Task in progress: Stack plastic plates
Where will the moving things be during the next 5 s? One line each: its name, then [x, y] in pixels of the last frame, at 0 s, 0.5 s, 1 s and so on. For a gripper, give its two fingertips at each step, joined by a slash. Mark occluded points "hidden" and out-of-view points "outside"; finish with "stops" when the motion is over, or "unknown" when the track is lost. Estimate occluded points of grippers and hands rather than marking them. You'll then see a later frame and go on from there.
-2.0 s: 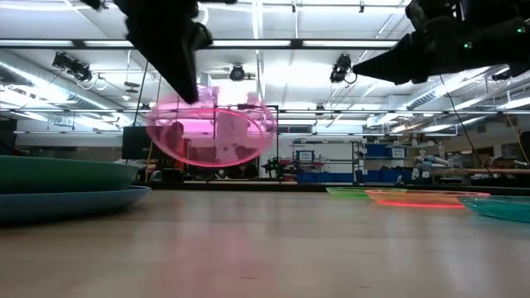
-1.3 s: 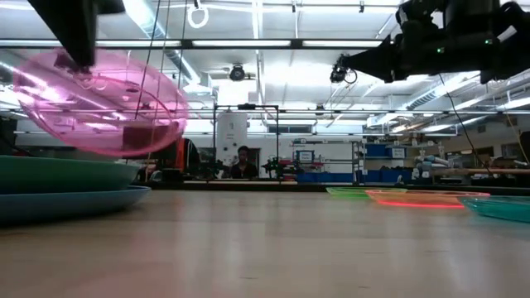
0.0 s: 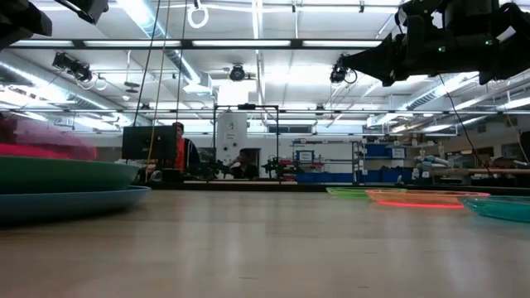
translucent orange plate: [426, 199] [426, 199] [426, 199] [426, 199] [426, 199] [426, 199] [425, 199] [421, 199] [418, 199] [412, 199] [401, 197]
robot's left gripper: outside outside [14, 110]/outside [127, 123]/[116, 122] [208, 123]/[200, 122] [291, 104]/[287, 103] [341, 132]/[337, 138] [364, 152]/[361, 159] [372, 163]/[369, 172] [366, 182]/[360, 191] [358, 190]/[349, 199]
robot's right gripper: [343, 63]/[343, 63] [343, 63]/[343, 63] [344, 71]/[344, 71] [350, 94]/[350, 94] [366, 104]/[366, 104] [390, 140]/[390, 140] [430, 174]/[430, 174] [438, 177]/[438, 177] [445, 188]/[445, 188] [430, 189]/[430, 189] [428, 188]/[428, 188]

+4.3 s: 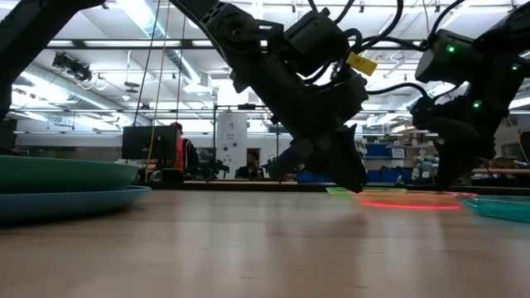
translucent orange plate: [416, 199] [405, 198] [395, 197] [383, 196] [364, 198] [335, 141] [195, 110] [54, 91] [23, 111] [21, 143] hidden
robot's left gripper: [366, 180]/[360, 189] [359, 189]/[350, 199] [351, 194]/[348, 197] [347, 198]/[347, 199] [330, 194]/[330, 194] [311, 127]/[311, 127] [203, 50]/[203, 50] [7, 20]/[7, 20] outside outside [38, 107]/[25, 111]
robot's right gripper: [438, 189]/[438, 189] [429, 189]/[429, 189] [421, 185]/[421, 185] [417, 179]/[417, 179] [400, 143]/[400, 143] [382, 112]/[382, 112] [358, 86]/[358, 86] [337, 85]/[337, 85] [329, 90]/[329, 90] [332, 102]/[332, 102] [339, 121]/[339, 121]

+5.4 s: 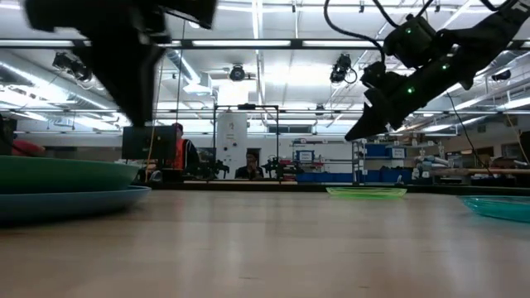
translucent lime green plate: [366, 193] [366, 193] [366, 193] [366, 193] [366, 193] [356, 193] [346, 194] [344, 194] [335, 189] [318, 179] [292, 147]
robot's left gripper: [148, 120]/[142, 126] [265, 129]/[262, 136] [298, 146]/[295, 149] [302, 151]/[297, 156] [307, 149]/[302, 153] [305, 150]/[299, 155] [318, 163]/[311, 171] [329, 184]/[325, 193] [319, 196]/[318, 196] [304, 179]/[304, 179] [286, 137]/[286, 137]
robot's right gripper: [348, 138]/[349, 138] [360, 156]/[364, 156] [375, 178]/[380, 179] [373, 184]/[377, 186] [380, 178]/[385, 178] [372, 184]/[375, 186] [365, 169]/[368, 171] [384, 158]/[387, 159] [382, 153]/[385, 153] [382, 149]/[386, 149] [381, 149]/[385, 148]

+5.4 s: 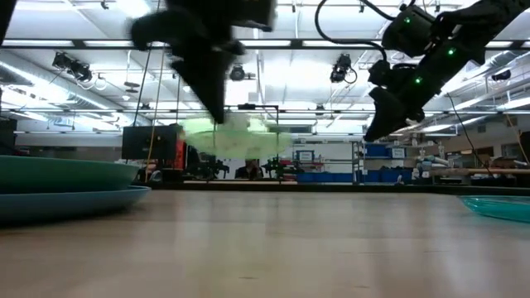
translucent lime green plate: [235, 138] [115, 123] [21, 123] hidden hidden hidden hidden hidden hidden hidden hidden
robot's left gripper: [221, 122]/[221, 122] [95, 101]/[95, 101] outside outside outside [88, 105]/[77, 109] [268, 95]/[268, 95] [313, 102]/[312, 103] [327, 104]/[327, 105] [343, 87]/[347, 85] [419, 114]/[416, 125]
robot's right gripper: [367, 138]/[370, 138] [352, 124]/[355, 125] [343, 112]/[346, 113] [341, 109]/[344, 110] [343, 113]/[346, 114] [343, 116]/[345, 118] [358, 133]/[360, 135] [396, 157]/[398, 158] [412, 148]/[414, 150] [414, 130]/[416, 133] [462, 147]/[463, 151]

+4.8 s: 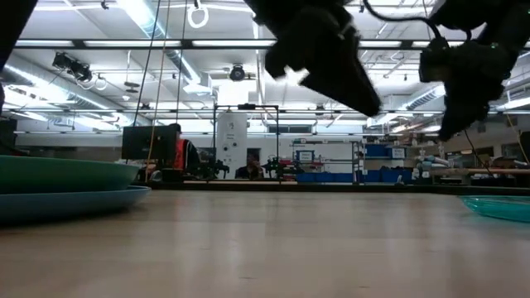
translucent teal plate: [512, 209] [512, 209] [512, 209] [512, 209] [511, 209] [510, 210] [492, 214] [492, 214] [485, 216] [479, 220] [482, 224]
robot's left gripper: [376, 103]/[376, 109] [452, 140]/[446, 157] [483, 166]/[474, 189] [480, 170]/[470, 192] [460, 154]/[451, 174] [376, 142]/[363, 155] [310, 136]/[290, 145] [372, 151]/[356, 162] [408, 187]/[392, 204] [404, 180]/[384, 197] [398, 189]/[374, 207]
robot's right gripper: [441, 136]/[441, 139] [477, 157]/[477, 160] [479, 158]/[480, 161] [503, 160]/[505, 163] outside outside [453, 158]/[451, 166] outside outside outside [513, 156]/[509, 163]

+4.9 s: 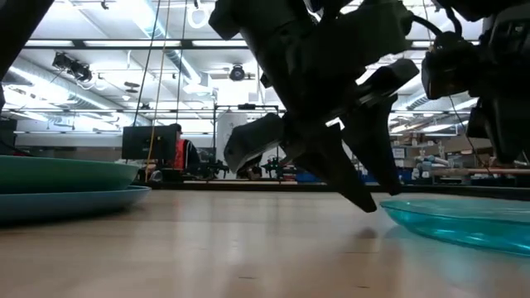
translucent teal plate: [480, 224] [490, 224] [490, 224] [490, 224] [490, 224] [492, 224] [468, 171] [404, 115] [326, 119] [206, 87] [109, 61]
robot's left gripper: [396, 190]/[373, 207] [396, 184]/[369, 202] [424, 179]/[389, 201] [432, 198]/[390, 223] [443, 212]/[413, 231] [413, 230]/[410, 231] [367, 157]/[367, 157] [298, 97]/[298, 98] [238, 102]/[238, 102] [164, 45]/[163, 45] outside
robot's right gripper: [515, 155]/[511, 163] [511, 159]/[507, 165] [511, 165]/[506, 171] [497, 165]/[493, 170] [494, 164]/[490, 169] [494, 164]/[489, 169] [455, 143]/[452, 148] [424, 139]/[422, 142] [386, 125]/[384, 128] [374, 120]/[373, 123] [375, 119]/[373, 123]

